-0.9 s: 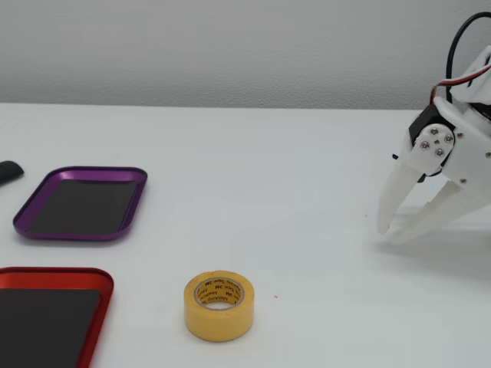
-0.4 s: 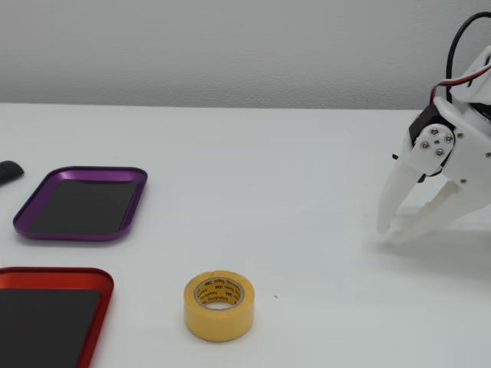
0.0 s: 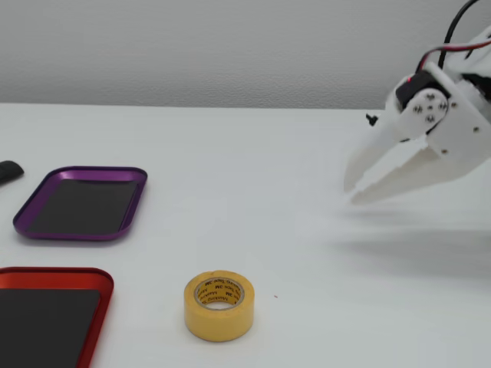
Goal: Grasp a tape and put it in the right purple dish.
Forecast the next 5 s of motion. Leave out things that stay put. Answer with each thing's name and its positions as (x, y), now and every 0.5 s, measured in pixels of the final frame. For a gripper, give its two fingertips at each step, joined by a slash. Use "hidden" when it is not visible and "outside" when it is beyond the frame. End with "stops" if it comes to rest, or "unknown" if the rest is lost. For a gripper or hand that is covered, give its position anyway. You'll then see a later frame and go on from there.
yellow masking tape roll: (219, 306) (219, 306) (219, 306) (219, 306) (219, 306) (219, 306) (224, 308) (231, 310) (228, 267) (135, 104) (68, 127)
white robot gripper: (348, 190)/(353, 202) (340, 209)/(359, 218) (266, 234)/(319, 239) (235, 227)/(292, 234) (227, 263)/(286, 264) (218, 280)/(278, 279) (228, 301)/(286, 300) (241, 312)/(291, 314) (241, 269)/(263, 276) (150, 109)/(158, 138) (80, 133)/(91, 156)

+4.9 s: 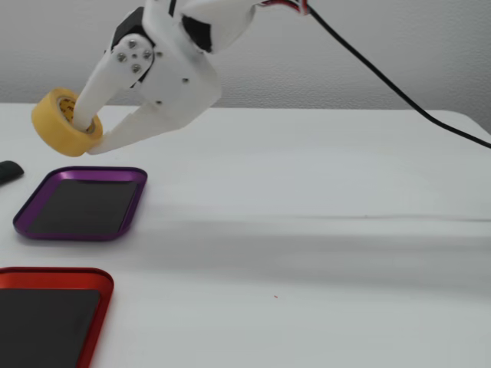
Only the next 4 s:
yellow masking tape roll: (67, 122) (74, 148) (69, 168) (64, 189) (60, 205) stops
white robot gripper: (79, 129)/(89, 153) (84, 150)/(101, 168) outside outside outside (337, 142)/(381, 178) (354, 210)/(387, 238) (381, 233)/(390, 244) (381, 232)/(390, 242)

